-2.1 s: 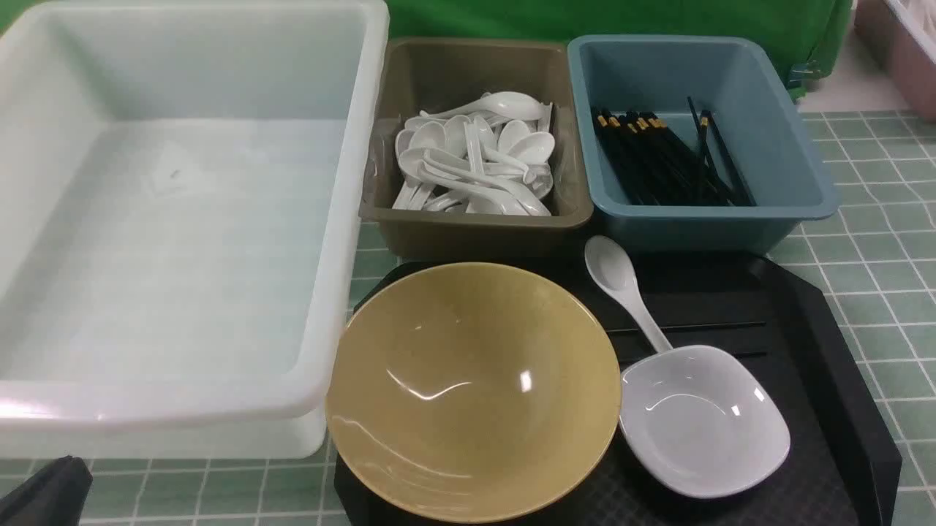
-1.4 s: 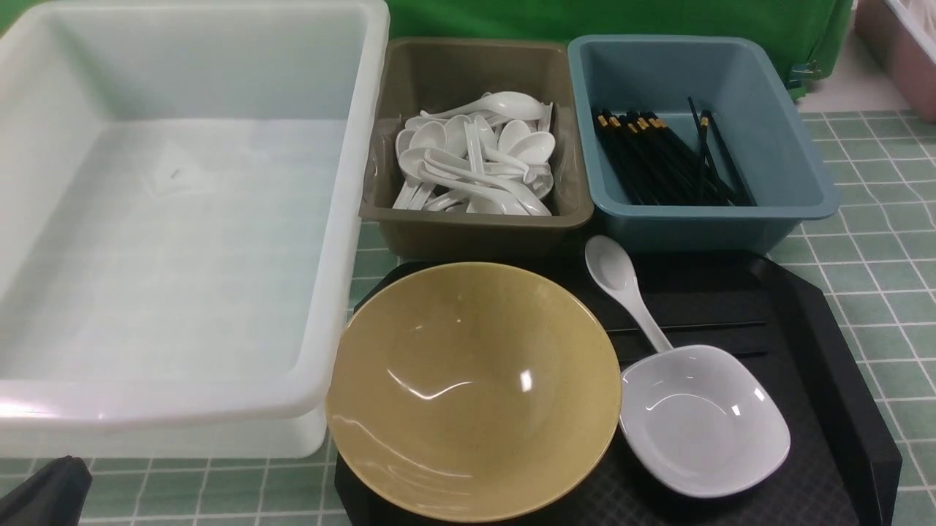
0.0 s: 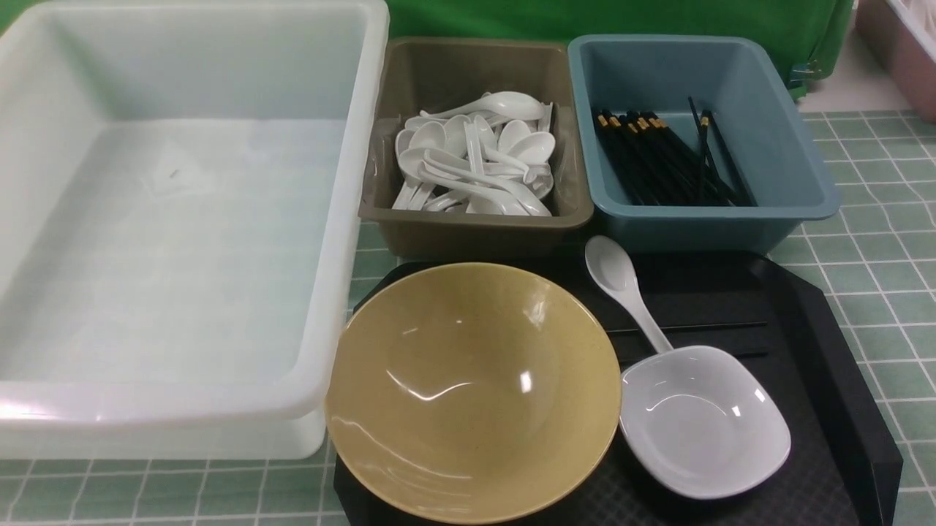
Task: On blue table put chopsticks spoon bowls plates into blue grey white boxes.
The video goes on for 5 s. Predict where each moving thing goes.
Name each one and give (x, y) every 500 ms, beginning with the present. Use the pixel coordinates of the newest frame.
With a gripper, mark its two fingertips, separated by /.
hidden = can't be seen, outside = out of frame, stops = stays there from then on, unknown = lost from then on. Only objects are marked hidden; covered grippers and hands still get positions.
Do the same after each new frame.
large yellow bowl: (474, 392) (474, 392) (474, 392) (487, 395) (506, 395) (513, 395) (524, 387) (443, 295) (104, 131) (101, 255) (61, 279)
robot's left gripper: outside (12, 132)/(13, 132) (421, 295)/(421, 295) (565, 393)/(566, 393) (614, 319)/(661, 348) (439, 267)/(487, 310) (456, 325)/(476, 345) (444, 176)/(445, 176) outside outside outside/(37, 245)
robot's right gripper: outside outside (856, 465)/(860, 462) (834, 464)/(837, 462) (833, 463)/(837, 460) (832, 455)/(836, 452) stops

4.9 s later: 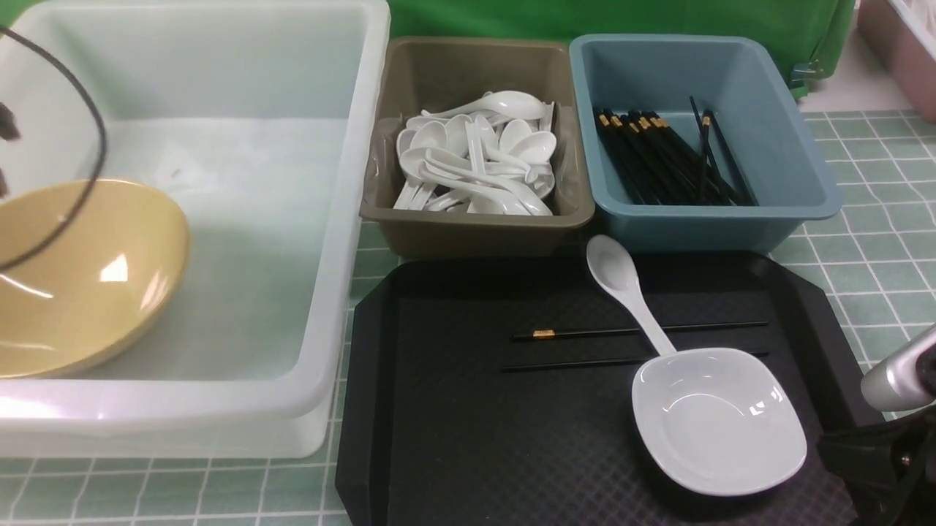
small white dish: (720, 421) (720, 421) (720, 421) (716, 417) (698, 396) (387, 193) (218, 288) (240, 317) stops
white soup spoon: (633, 302) (633, 302) (633, 302) (633, 302) (633, 302) (633, 302) (633, 302) (633, 302) (633, 302) (627, 305) (591, 258)
robot's left gripper: outside/(10, 197) outside/(10, 333) outside outside outside outside outside stops
robot's right gripper: (829, 453)/(834, 450) (826, 450)/(832, 445) (751, 434)/(813, 412) (716, 395)/(775, 379) (737, 397)/(751, 393) (452, 130)/(461, 126) (247, 256)/(253, 249) (252, 284)/(266, 263) (383, 219)/(407, 178) (637, 339)/(668, 320) (623, 345)/(637, 336)

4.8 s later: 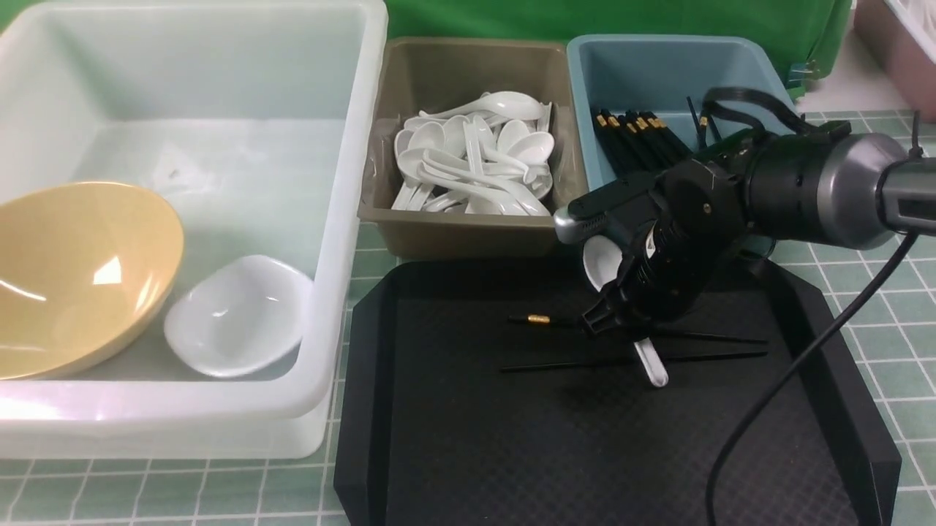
white soup spoon: (623, 307) (543, 185) (482, 103) (491, 164) stops
black chopstick: (635, 362) (636, 372) (636, 380) (636, 380) (636, 380) (636, 382) (637, 398) (637, 417) (653, 253) (665, 145) (669, 156)
black chopstick with gold band: (638, 330) (642, 342) (645, 351) stops
robot's left gripper: outside outside outside outside (9, 405)/(9, 405) (23, 383)/(23, 383) (24, 380)/(25, 380) (31, 366)/(32, 366) stops
robot's right gripper: (619, 339)/(647, 324) (559, 236)/(574, 224) (493, 146)/(519, 132) (634, 115)/(669, 91) (652, 379)/(673, 352) (621, 430)/(623, 428) (628, 337)/(636, 325) (638, 405)/(645, 393) (602, 296)/(604, 291) (661, 117)/(678, 109) (668, 333)/(692, 314)

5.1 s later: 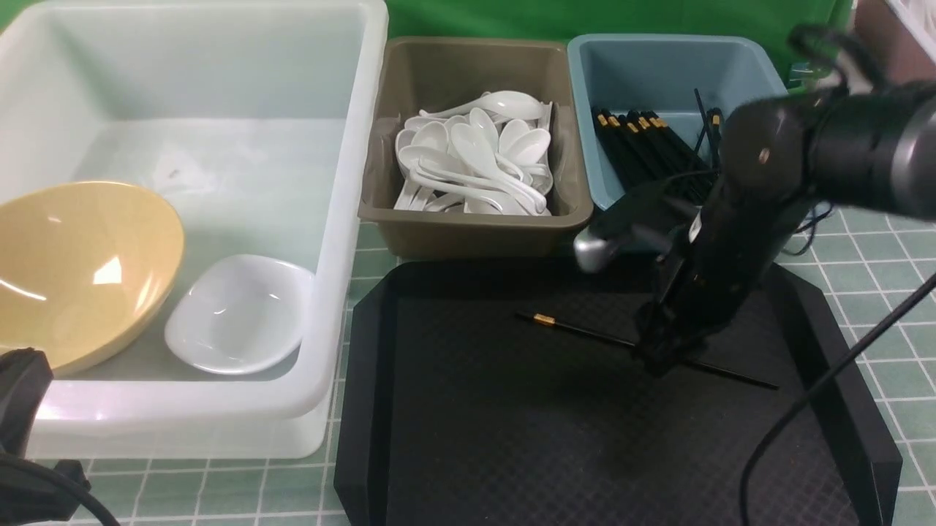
black chopstick with gold band: (645, 351) (635, 399) (664, 99) (667, 149) (679, 155) stops
robot's left gripper: (33, 366)/(34, 366) (33, 362)/(33, 362) (33, 362)/(33, 362) (26, 361)/(26, 361) (26, 360)/(26, 360) (26, 360)/(26, 360) (25, 360)/(26, 360) (25, 360)/(26, 360) (25, 360)/(26, 360) (21, 382)/(22, 382) (56, 471)/(57, 470)
robot's right gripper: (653, 369)/(674, 346) (626, 393)/(629, 389) (629, 24)/(635, 20) (681, 116)/(707, 108) outside outside outside outside outside stops

